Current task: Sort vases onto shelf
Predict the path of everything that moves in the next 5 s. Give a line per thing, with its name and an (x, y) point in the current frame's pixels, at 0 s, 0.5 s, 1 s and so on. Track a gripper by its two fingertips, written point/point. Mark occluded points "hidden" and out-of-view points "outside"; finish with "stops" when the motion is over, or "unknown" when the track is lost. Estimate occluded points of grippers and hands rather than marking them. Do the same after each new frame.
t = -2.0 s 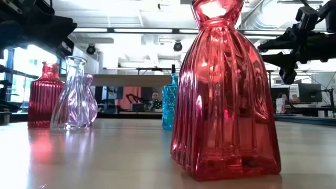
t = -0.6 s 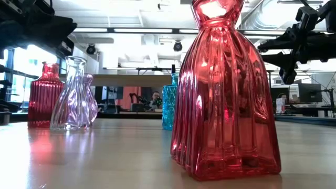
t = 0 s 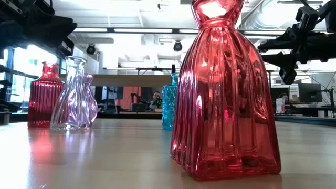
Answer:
robot's left gripper: (75, 25)/(72, 22) (75, 25)/(72, 22) (77, 27)/(74, 23) (84, 32)/(82, 29) (87, 35)/(86, 33) (86, 45)/(85, 42) (80, 36)/(79, 33) (79, 23)/(78, 20) (85, 28)/(84, 25) (85, 50)/(85, 48) (85, 65)/(85, 63)

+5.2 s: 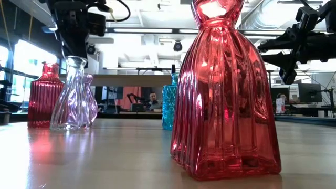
purple glass vase: (85, 101) (85, 101) (85, 101) (85, 97) (85, 92) (86, 87) (82, 69) (79, 52) (85, 52) (90, 58) (92, 61)
robot's left gripper: (86, 68)/(86, 66) (87, 75)/(87, 72) (86, 82)/(87, 79) (86, 85)/(86, 83) (86, 83)/(86, 82) (84, 68)/(84, 67) (80, 49)/(80, 48) (78, 35)/(78, 34) (84, 39)/(84, 39) (89, 45)/(89, 45) (90, 48)/(91, 48)

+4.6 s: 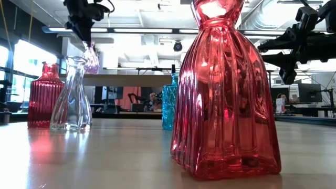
robot's left gripper: (89, 46)/(89, 46) (90, 49)/(91, 49) (96, 50)/(97, 50) (95, 48)/(96, 48) (96, 49)/(96, 49) (95, 51)/(96, 51) (93, 51)/(94, 51) (89, 51)/(90, 51) (90, 54)/(92, 54) (90, 58)/(92, 58) (88, 58)/(93, 58)

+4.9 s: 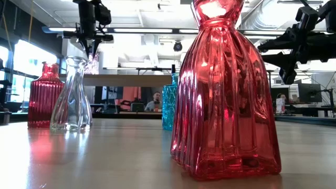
robot's left gripper: (89, 58)/(93, 58) (88, 57)/(93, 57) (89, 54)/(94, 54) (91, 49)/(95, 48) (103, 38)/(108, 36) (121, 23)/(124, 20) (133, 5)/(135, 0) outside outside outside outside
robot's right gripper: (257, 50)/(256, 58) (257, 50)/(256, 58) (257, 50)/(256, 58) (257, 50)/(256, 58) (257, 50)/(256, 58) (257, 50)/(256, 58) (257, 50)/(256, 58) (257, 50)/(256, 58) (257, 50)/(256, 58) (257, 47)/(256, 56) (260, 27)/(257, 37)

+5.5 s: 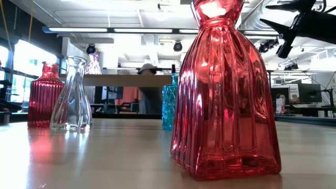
robot's right gripper: (264, 9)/(260, 18) (267, 3)/(263, 11) (259, 20)/(258, 25) (260, 4)/(260, 9) outside outside outside/(218, 6) (211, 6)/(211, 15) (201, 15)/(202, 25) (189, 28)/(191, 37) (185, 53)/(188, 61)

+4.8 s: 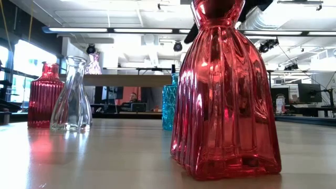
robot's right gripper: (186, 45)/(188, 53) (182, 60)/(186, 67) (181, 61)/(184, 68) (181, 60)/(184, 68) (181, 61)/(184, 68) (181, 60)/(184, 68) (181, 60)/(184, 68) (181, 60)/(184, 68) (177, 57)/(181, 64) (176, 54)/(178, 62) (176, 54)/(179, 62)

